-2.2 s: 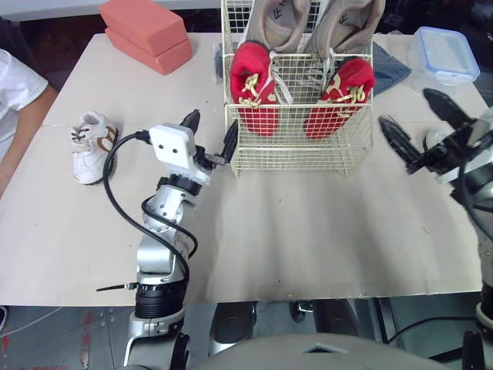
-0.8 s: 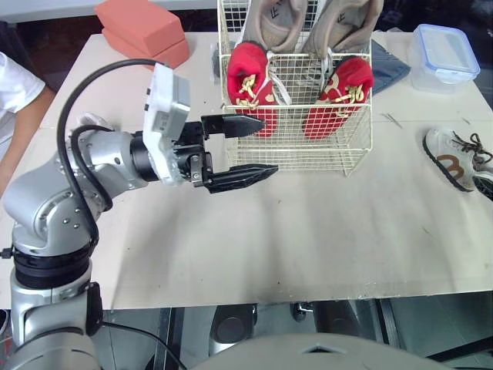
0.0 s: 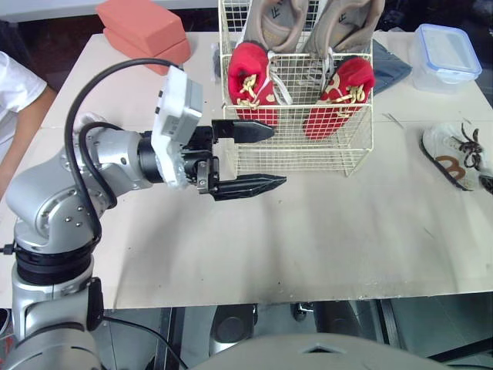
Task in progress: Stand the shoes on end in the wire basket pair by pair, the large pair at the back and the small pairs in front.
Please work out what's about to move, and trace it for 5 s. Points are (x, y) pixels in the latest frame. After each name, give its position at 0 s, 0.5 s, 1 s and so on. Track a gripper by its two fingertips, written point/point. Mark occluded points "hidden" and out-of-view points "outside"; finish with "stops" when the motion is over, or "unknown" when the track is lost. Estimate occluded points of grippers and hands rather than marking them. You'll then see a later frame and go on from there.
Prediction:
small white and brown sneaker: (458, 156) (439, 108) (349, 183) (316, 187) (301, 183) (318, 162) (332, 144) (333, 141) (334, 137) (335, 133) (338, 129)
left gripper: (275, 132)/(287, 179) (261, 122)/(270, 164) (283, 133)/(281, 178) (293, 162)/(290, 202) (299, 176)/(295, 198) (309, 159)/(309, 177) (318, 145)/(321, 159) (319, 143)/(323, 157) (320, 138)/(325, 155) (321, 132)/(326, 153) (314, 127)/(322, 152)
right gripper: (478, 177)/(481, 175) outside (395, 180)/(398, 177) (352, 176)/(354, 173) (336, 169)/(339, 166) (340, 156)/(352, 131) (344, 139)/(362, 103) (350, 118)/(362, 108) (349, 124)/(359, 114) (349, 129)/(357, 120) (349, 132)/(356, 123)

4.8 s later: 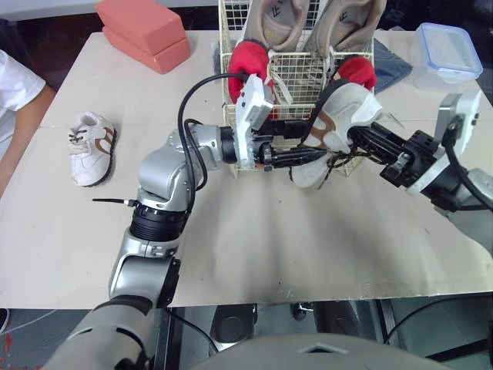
small white and brown sneaker: (336, 130) (342, 128) (348, 126) (354, 124) stops
small white and brown sneaker: (93, 149) (93, 149) (93, 149) (93, 149) (93, 149) (93, 149) (93, 149) (91, 149) (89, 149) (90, 140) (114, 101)
left gripper: (321, 129)/(327, 152) (302, 125)/(313, 152) (284, 121)/(298, 153) (265, 116)/(283, 153) (204, 114)/(227, 139) (142, 112)/(170, 125) (93, 112)/(122, 115) (94, 121)/(110, 122) (91, 124)/(95, 125) (79, 115)/(83, 118) (90, 73)/(95, 75)
right gripper: (348, 133)/(355, 123) (351, 131)/(358, 123) (354, 129)/(361, 122) (357, 128)/(364, 121) (341, 155)/(354, 133) (324, 181)/(344, 144) (310, 203)/(335, 154) (307, 203)/(333, 154) (305, 202)/(332, 154) (306, 200)/(332, 151) (301, 175)/(330, 128)

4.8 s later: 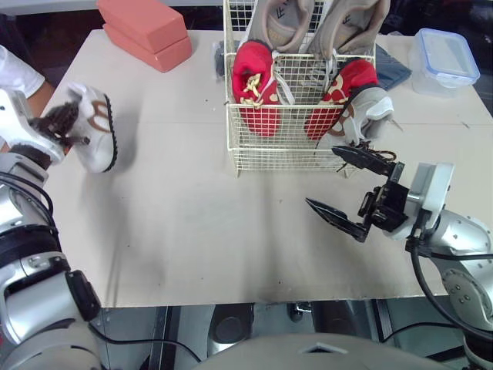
small white and brown sneaker: (92, 128) (147, 60) (226, 43) (279, 58) (293, 77) (293, 94) (279, 95) (260, 86) (242, 91) (242, 121) (244, 122)
left gripper: (75, 103)/(79, 106) (112, 29)/(120, 30) (190, 0)/(200, 0) (246, 8)/(263, 17) (245, 29)/(271, 50) (259, 52)/(275, 72) (259, 59)/(266, 71) (235, 54)/(242, 62) (212, 72)/(220, 77) (217, 113)/(226, 119) (206, 139)/(223, 148)
right gripper: (305, 198)/(331, 148) (295, 140)/(327, 98) (274, 82)/(309, 60) (274, 69)/(300, 60) (288, 91)/(307, 81) (291, 111)/(308, 99) (307, 133)/(328, 111) (337, 158)/(364, 119) (337, 166)/(365, 123) (337, 168)/(365, 125) (349, 189)/(375, 150)

